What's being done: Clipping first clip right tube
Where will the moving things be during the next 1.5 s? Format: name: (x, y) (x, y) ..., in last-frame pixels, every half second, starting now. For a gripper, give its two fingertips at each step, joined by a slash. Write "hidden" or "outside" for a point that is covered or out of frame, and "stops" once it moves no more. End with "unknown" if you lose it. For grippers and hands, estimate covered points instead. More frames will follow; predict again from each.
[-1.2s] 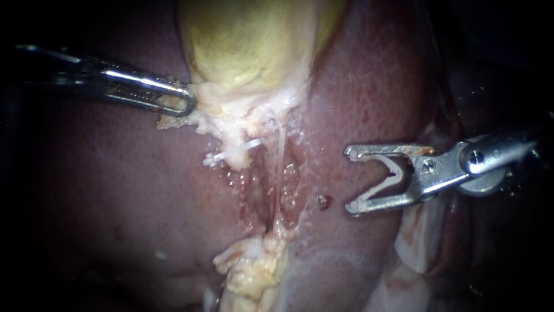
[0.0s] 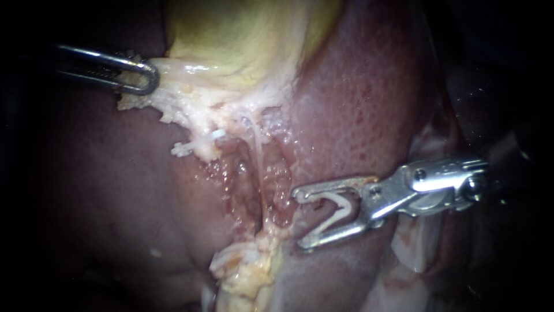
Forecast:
white surgical clip: (329, 216) (297, 205) (269, 211) (272, 235)
right gripper: (293, 193)/(299, 245) (266, 185)/(269, 232) (237, 191)/(240, 238) (235, 216)/(241, 264)

